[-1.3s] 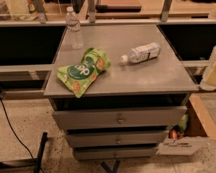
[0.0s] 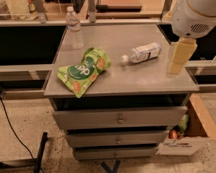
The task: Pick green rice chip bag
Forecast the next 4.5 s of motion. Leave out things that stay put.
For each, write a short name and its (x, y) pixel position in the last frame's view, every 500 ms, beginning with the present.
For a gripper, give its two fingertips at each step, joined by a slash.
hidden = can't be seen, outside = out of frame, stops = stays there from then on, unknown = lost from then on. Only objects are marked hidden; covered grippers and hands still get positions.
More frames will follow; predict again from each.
robot gripper: (171, 75)/(163, 20) (155, 70)/(142, 22) (138, 67)/(121, 24) (121, 67)/(101, 27) (107, 69)/(85, 33) (104, 76)/(81, 42) (100, 81)/(77, 49) (97, 84)/(76, 55) (93, 81)/(78, 60) (89, 77)/(81, 63)

